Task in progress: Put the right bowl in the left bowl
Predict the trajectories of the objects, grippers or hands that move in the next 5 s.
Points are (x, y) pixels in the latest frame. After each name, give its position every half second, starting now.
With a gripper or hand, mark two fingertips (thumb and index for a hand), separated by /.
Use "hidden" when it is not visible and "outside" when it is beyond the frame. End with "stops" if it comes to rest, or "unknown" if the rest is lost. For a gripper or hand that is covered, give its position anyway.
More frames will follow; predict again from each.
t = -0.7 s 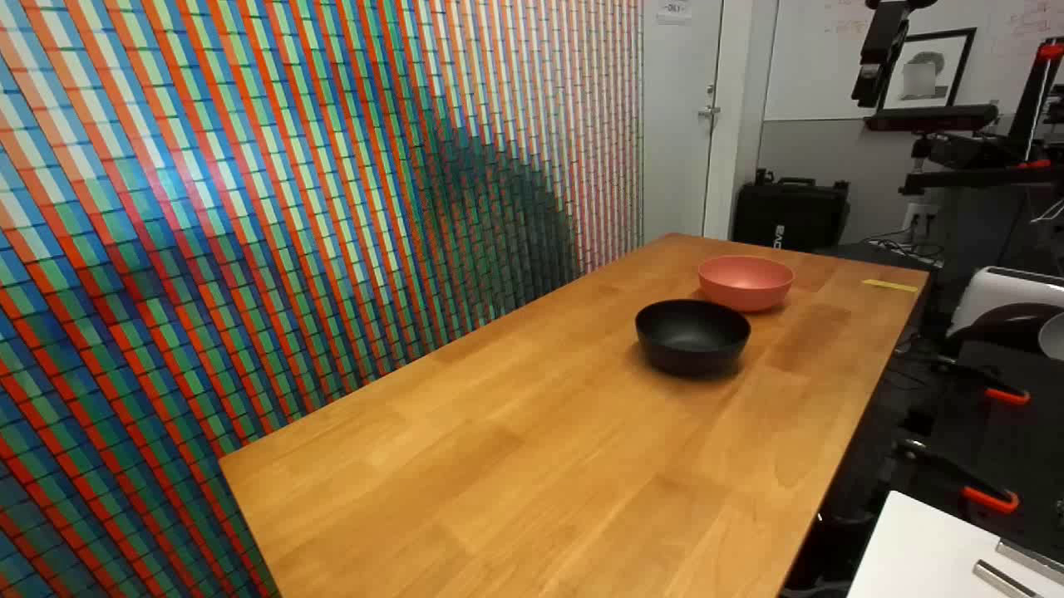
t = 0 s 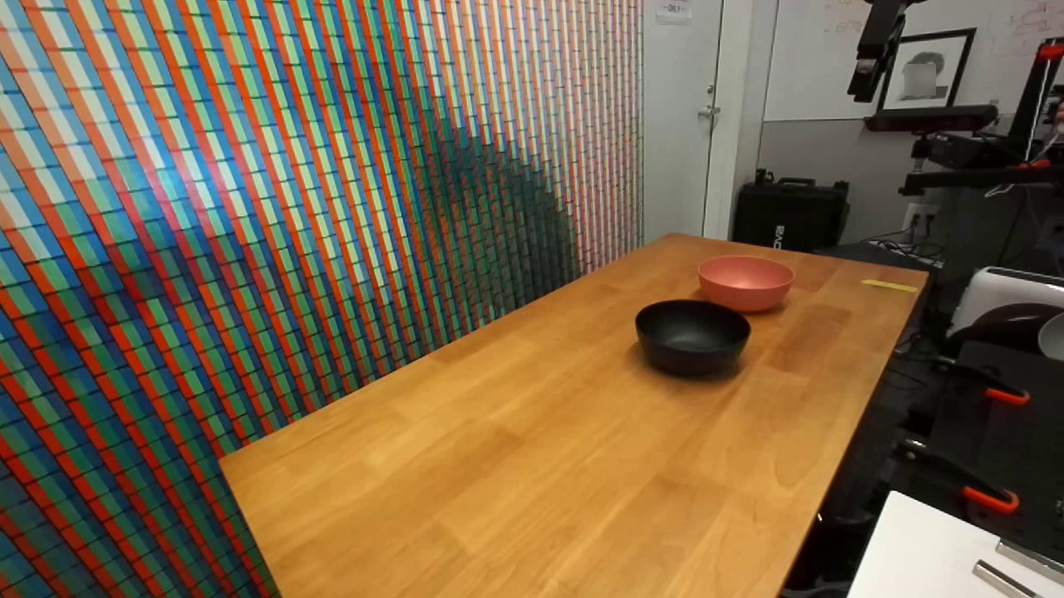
pink bowl: (745, 282) (745, 282) (745, 282) (745, 282) (745, 282) (746, 282) (753, 279) (736, 268) (717, 272) (699, 281) (695, 294)
human hand: outside outside (962, 214)/(946, 232) (964, 242)/(949, 259) (967, 255)/(951, 273) (968, 256)/(951, 274) (968, 247)/(952, 265) (973, 202)/(958, 219) (978, 208)/(967, 227) (983, 227)/(976, 250) (986, 234)/(981, 259)
gripper: (863, 102)/(857, 96) (796, 113)/(782, 120) (748, 197)/(730, 215) (748, 243)/(728, 265) (746, 268)/(725, 290) (740, 287)/(728, 301) (736, 293)/(735, 295) (722, 284)/(721, 285) (680, 261)/(680, 262) (684, 286)/(684, 287) (699, 321)/(699, 322)

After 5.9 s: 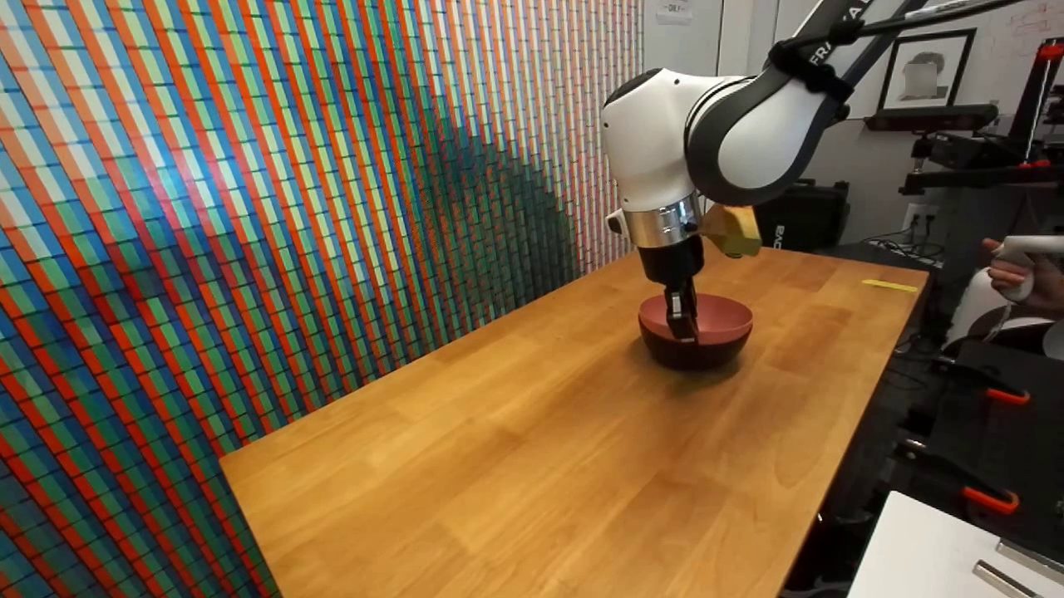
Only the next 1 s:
human hand: (989, 243)/(989, 271) (1009, 147)/(996, 169) (1008, 115)/(992, 136)
gripper: (692, 340)/(692, 350) (692, 298)/(686, 320) (696, 180)/(683, 195)

